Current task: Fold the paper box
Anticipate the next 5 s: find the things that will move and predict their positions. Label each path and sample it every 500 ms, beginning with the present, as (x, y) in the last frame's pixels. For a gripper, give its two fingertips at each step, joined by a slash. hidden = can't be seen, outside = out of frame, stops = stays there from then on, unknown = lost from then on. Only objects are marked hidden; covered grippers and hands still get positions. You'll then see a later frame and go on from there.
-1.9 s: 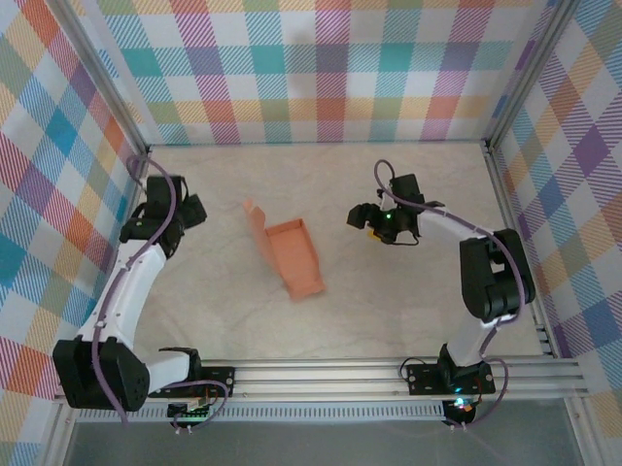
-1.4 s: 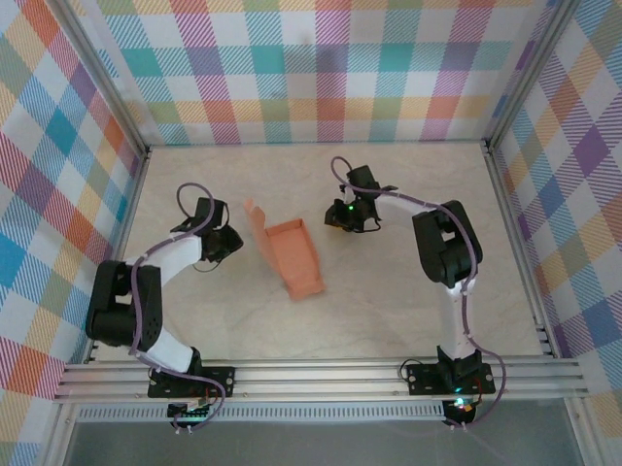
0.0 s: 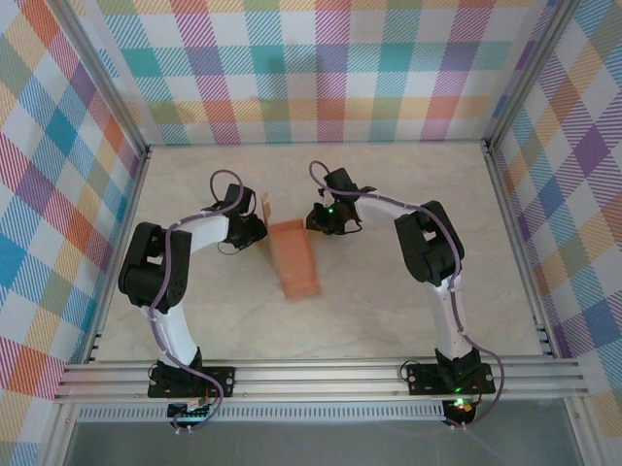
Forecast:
orange paper box: (291, 253) (294, 251) (295, 248) (299, 247) (301, 247) (306, 246) (313, 244) (320, 246) stops
robot's left gripper: (258, 238)/(262, 235) (268, 230)/(273, 228) (283, 224)/(288, 223) (300, 222)/(304, 220) (301, 222)/(305, 220) (302, 222)/(306, 220) (275, 222)/(299, 213) (248, 200)/(276, 198) (281, 215)/(296, 219) (297, 221)/(303, 222) (299, 224)/(301, 224)
robot's right gripper: (307, 229)/(311, 230) (328, 222)/(337, 223) (323, 223)/(332, 216) (315, 223)/(320, 213) (316, 229)/(319, 222) (317, 226)/(317, 225) (332, 228)/(332, 228) (355, 236)/(355, 236) (353, 241)/(353, 241) stops

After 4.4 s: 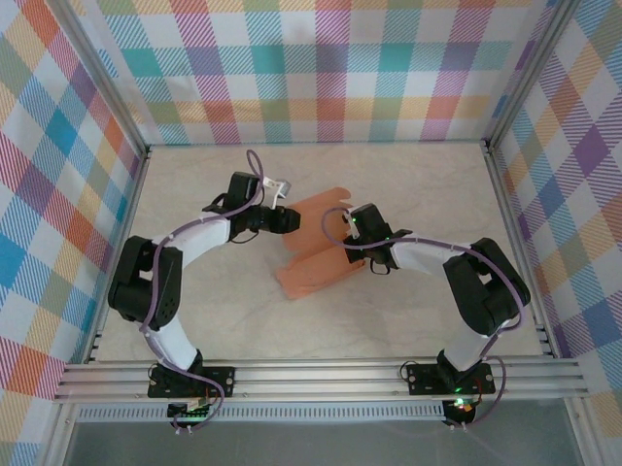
orange paper box: (320, 245) (319, 243) (319, 243) (320, 243) (314, 237) (309, 234) (307, 235) (307, 237) (310, 240) stops
robot's left gripper: (296, 220)/(303, 222) (298, 225)/(300, 224) (302, 223)/(302, 223) (300, 226)/(301, 226) (281, 219)/(300, 223) (281, 226)/(291, 227) (283, 222)/(284, 222) (283, 225)/(283, 225) (292, 227)/(292, 227) stops
robot's right gripper: (352, 243)/(352, 243) (351, 242)/(351, 242) (349, 254)/(359, 249) (353, 249)/(354, 248) (349, 245)/(350, 244) (344, 241)/(345, 241) (342, 242)/(343, 242) (338, 248)/(348, 244) (342, 247)/(356, 242) (346, 254)/(356, 253) (346, 261)/(350, 260)

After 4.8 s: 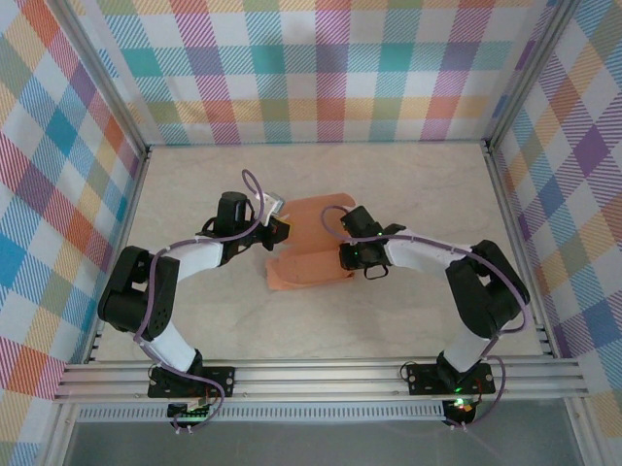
orange paper box: (313, 242) (315, 240) (316, 237) (317, 236) (317, 234) (317, 234) (317, 235) (325, 229) (329, 224) stops
robot's left gripper: (292, 227)/(292, 227) (292, 227)/(292, 227) (260, 219)/(285, 230) (214, 217)/(244, 215) (216, 223)/(246, 220) (221, 228)/(249, 225) (219, 236)/(248, 231) (234, 262)/(257, 249) (277, 284)/(284, 279) (338, 266)/(343, 264) (339, 261)/(344, 258)
robot's right gripper: (345, 260)/(353, 259) (350, 260)/(350, 260) (354, 256)/(354, 256) (352, 255)/(353, 255) (351, 259)/(357, 257) (345, 252)/(357, 249) (352, 254)/(353, 254) (358, 250)/(359, 250) (358, 248)/(359, 248) stops

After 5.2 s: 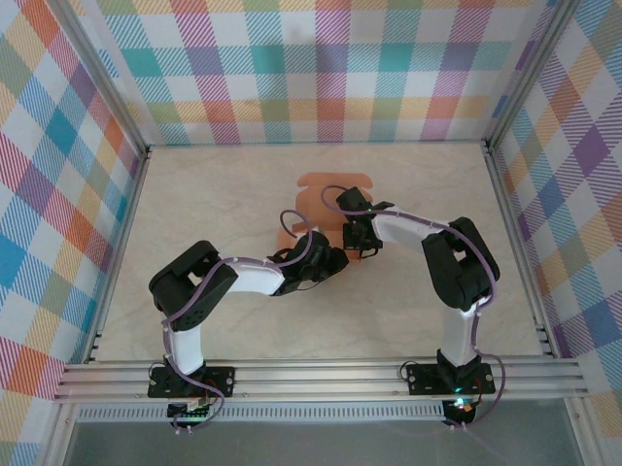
robot's left gripper: (338, 261)/(344, 257) (341, 259)/(347, 255) (337, 253)/(345, 248) (306, 242)/(327, 235) (281, 256)/(299, 243) (299, 258)/(310, 249) (320, 258)/(330, 251) (320, 262)/(331, 255) (289, 236)/(308, 230) (296, 232)/(315, 233) (305, 235)/(320, 233)

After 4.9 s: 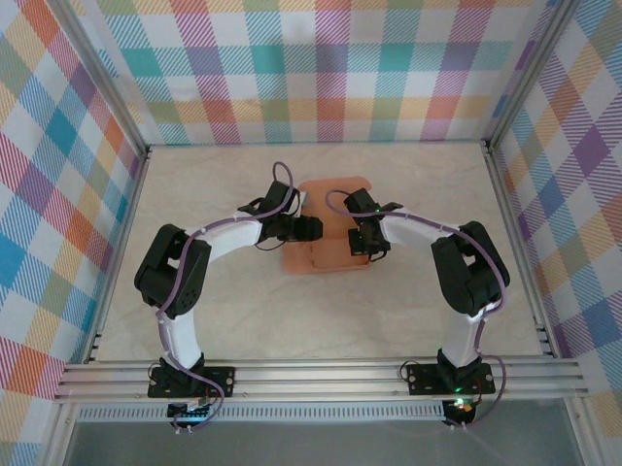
orange paper box: (330, 226) (328, 226) (328, 225) (327, 224) (339, 210) (344, 201) (347, 197) (349, 200) (349, 202) (347, 205) (343, 211)
robot's left gripper: (305, 233)/(320, 232) (307, 241)/(320, 233) (311, 236)/(320, 224) (301, 237)/(313, 223) (238, 224)/(263, 204) (261, 248)/(282, 233) (276, 233)/(291, 223) (291, 231)/(302, 224) (307, 231)/(313, 227) (311, 232)/(316, 228) (314, 238)/(320, 234)
robot's right gripper: (363, 248)/(364, 248) (362, 249)/(363, 249) (360, 248)/(361, 248) (359, 247)/(360, 247) (366, 239)/(367, 239) (358, 225)/(359, 226) (361, 229)/(362, 230) (361, 232)/(362, 232) (361, 234)/(362, 234) (363, 236)/(364, 236) (366, 238)/(367, 238)

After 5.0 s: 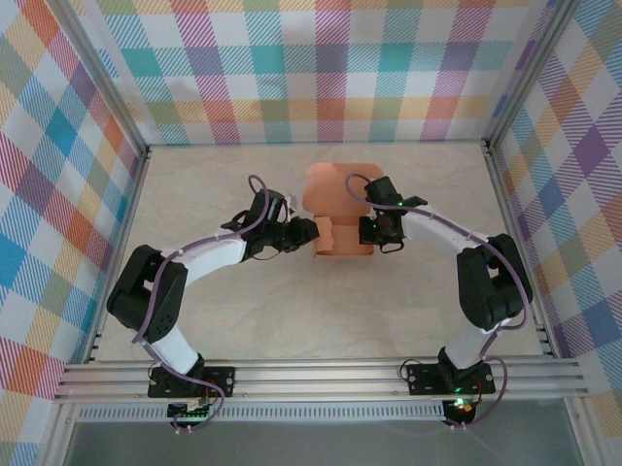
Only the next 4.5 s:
orange paper box: (343, 211) (335, 217) (330, 223) (330, 224) (327, 225) stops
robot's left gripper: (314, 238)/(320, 235) (309, 247)/(314, 245) (306, 255)/(310, 254) (306, 253)/(309, 253) (305, 258)/(307, 258) (301, 256)/(302, 256) (295, 257)/(300, 257) (296, 250)/(307, 250) (290, 255)/(304, 254) (286, 254)/(300, 252)
robot's right gripper: (366, 238)/(367, 238) (361, 242)/(362, 242) (358, 246)/(360, 246) (358, 247)/(359, 247) (356, 248)/(357, 249) (352, 250)/(353, 250) (348, 253)/(350, 253) (349, 253)/(350, 253) (342, 250)/(351, 252) (344, 242)/(356, 244)

